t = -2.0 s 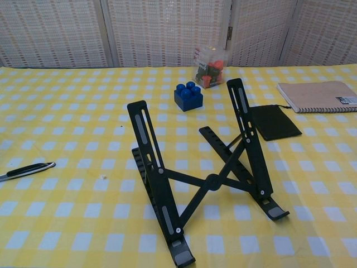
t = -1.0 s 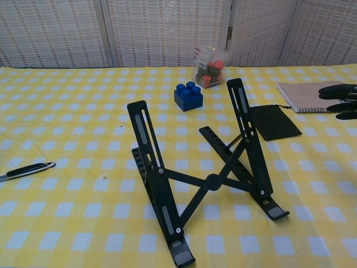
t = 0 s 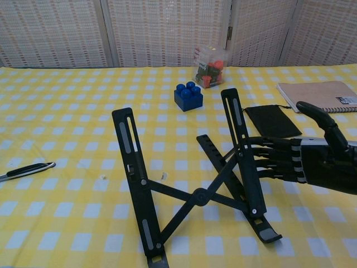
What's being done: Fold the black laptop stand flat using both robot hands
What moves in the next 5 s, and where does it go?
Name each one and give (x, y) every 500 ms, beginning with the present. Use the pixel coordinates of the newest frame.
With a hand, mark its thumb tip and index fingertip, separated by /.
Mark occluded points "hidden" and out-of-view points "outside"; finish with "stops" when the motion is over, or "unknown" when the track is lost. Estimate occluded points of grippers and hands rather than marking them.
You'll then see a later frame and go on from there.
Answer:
black laptop stand: (191, 185) (181, 194) (181, 194) (180, 193) (180, 193) (180, 193) (179, 192) (179, 192) (175, 188) (171, 184) (168, 186)
left robot hand: outside outside outside outside (4, 164)/(52, 103) (34, 203)/(93, 125) (94, 203)/(130, 124) (128, 203)/(155, 128) (119, 185)/(143, 109) (108, 167)/(131, 89) (88, 164)/(110, 81)
right robot hand: (297, 104)/(245, 140) (330, 96)/(252, 137) (277, 58)/(222, 101) (286, 33)/(208, 88) (289, 25)/(209, 83) (281, 20)/(205, 80) (282, 12)/(203, 74) (290, 9)/(205, 72) (309, 0)/(207, 66) (330, 0)/(205, 61) (345, 1)/(200, 73)

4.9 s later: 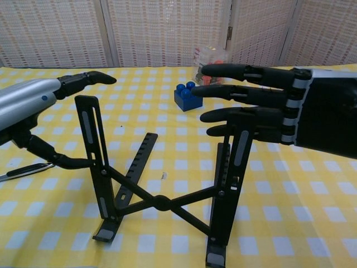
black laptop stand: (168, 185) (166, 191) (164, 195) stops
left robot hand: (94, 163)/(115, 81) (65, 170)/(90, 83) (47, 171)/(71, 81) (41, 165)/(62, 75) (38, 164)/(59, 77) (42, 165)/(62, 79) (42, 166)/(63, 80) (30, 174)/(59, 88) (41, 194)/(80, 122) (77, 208)/(114, 161) (95, 207)/(125, 176)
right robot hand: (343, 0)/(202, 70) (352, 5)/(193, 87) (356, 6)/(194, 94) (339, 26)/(202, 105) (285, 96)/(190, 151) (283, 117)/(196, 169) (292, 120)/(203, 173) (343, 41)/(225, 108) (356, 6)/(243, 61) (356, 0)/(249, 47) (356, 0)/(251, 49)

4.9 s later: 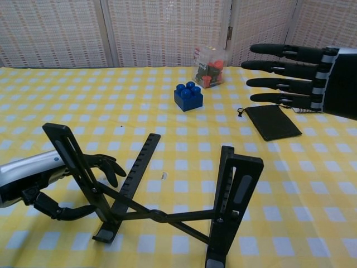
black laptop stand: (166, 198) (166, 197) (166, 197) (165, 197) (166, 196) (166, 197) (166, 197) (166, 197) (169, 186) (173, 189) (174, 196)
left robot hand: (95, 208)/(126, 175) (94, 206)/(123, 179) (94, 206)/(120, 182) (93, 206)/(119, 185) (84, 201)/(114, 177) (63, 195)/(99, 158) (48, 188)/(85, 149) (42, 182)/(77, 143) (34, 174)/(68, 137) (33, 155)/(64, 120) (47, 133)/(74, 95)
right robot hand: (356, 0)/(250, 49) (356, 0)/(251, 51) (356, 0)/(252, 53) (356, 0)/(253, 54) (342, 36)/(247, 73) (309, 140)/(229, 113) (282, 224)/(206, 138) (252, 236)/(183, 146) (240, 205)/(196, 124) (279, 140)/(253, 59) (307, 123)/(273, 44)

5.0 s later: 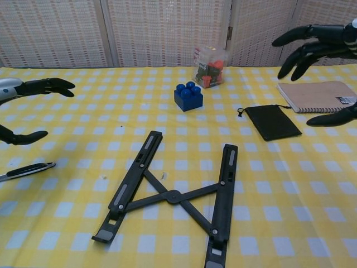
black laptop stand: (174, 196) (174, 196) (174, 196) (171, 196) (158, 194) (153, 195) (153, 195) (153, 195) (153, 195) (151, 195) (147, 194)
left robot hand: (47, 133)/(74, 95) (68, 141)/(96, 92) (76, 146)/(105, 91) (69, 148)/(98, 92) (66, 147)/(94, 91) (77, 159)/(107, 106) (95, 163)/(126, 112) (109, 166)/(142, 117) (110, 167)/(142, 118) (109, 168)/(141, 119) (109, 170)/(143, 121)
right robot hand: (307, 123)/(273, 44) (279, 156)/(264, 114) (255, 176)/(251, 157) (237, 176)/(233, 158) (216, 168)/(213, 151) (210, 154)/(206, 132) (213, 174)/(209, 153) (218, 190)/(213, 170) (218, 199)/(212, 180) (210, 202)/(202, 183) (195, 200)/(188, 181)

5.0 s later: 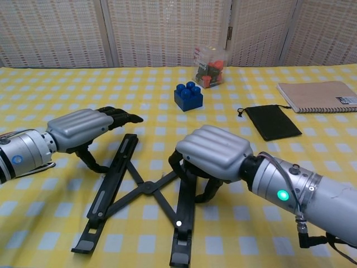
black laptop stand: (147, 194) (143, 196) (143, 199) (143, 199) (143, 199) (142, 199) (145, 199) (149, 198) (152, 198) stops
left robot hand: (109, 170)/(143, 121) (115, 173)/(150, 122) (120, 169)/(153, 116) (91, 150)/(118, 93) (81, 146)/(104, 89) (79, 146)/(102, 88) (79, 147)/(101, 90) (79, 146)/(101, 89) (69, 138)/(90, 80) (29, 126)/(44, 66) outside
right robot hand: (195, 200)/(188, 181) (178, 202)/(171, 184) (172, 202)/(161, 181) (177, 207)/(110, 156) (174, 218)/(99, 189) (172, 220)/(98, 196) (169, 219)/(112, 202) (166, 215)/(128, 200) (175, 202)/(121, 169) (246, 157)/(194, 96) outside

